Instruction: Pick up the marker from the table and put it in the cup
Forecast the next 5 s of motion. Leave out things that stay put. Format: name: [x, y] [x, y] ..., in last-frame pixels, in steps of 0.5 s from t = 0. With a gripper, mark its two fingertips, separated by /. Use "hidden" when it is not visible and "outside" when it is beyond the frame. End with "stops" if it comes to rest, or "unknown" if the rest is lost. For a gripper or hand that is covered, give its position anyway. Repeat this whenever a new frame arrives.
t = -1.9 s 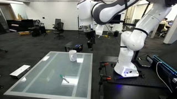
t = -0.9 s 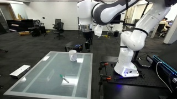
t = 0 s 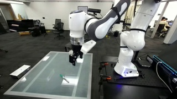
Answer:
marker with green cap: [64, 79] [64, 79] [64, 79] [64, 79] [64, 79] [64, 79] [64, 79] [64, 79] [65, 79] [64, 78] [63, 74]
gripper: [81, 58]/[74, 65] [74, 65]/[66, 71] [70, 69]/[62, 75] [70, 72]/[62, 79] [67, 73]/[59, 78] [67, 72]/[59, 77] [67, 73]/[59, 78] [67, 74]/[60, 79] [65, 76]/[62, 78] [64, 77]/[63, 78] [62, 73]/[60, 74]

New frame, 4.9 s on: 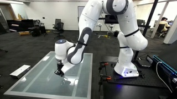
marker with green cap: [64, 77] [63, 68] [64, 64] hidden hidden hidden hidden hidden hidden hidden hidden
gripper: [63, 75]/[61, 76] [61, 66]/[60, 67] [62, 62]/[61, 62] [62, 58]/[60, 59] [64, 52]/[62, 53] [65, 49]/[64, 49] [66, 46]/[65, 46] [71, 43]/[69, 44] [72, 45]/[71, 45] stops

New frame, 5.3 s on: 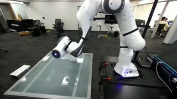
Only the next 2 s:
gripper: [72, 46]/[71, 46] [72, 48]/[71, 48] [74, 48]/[69, 48] [74, 47]/[67, 46] [74, 43]/[66, 42]

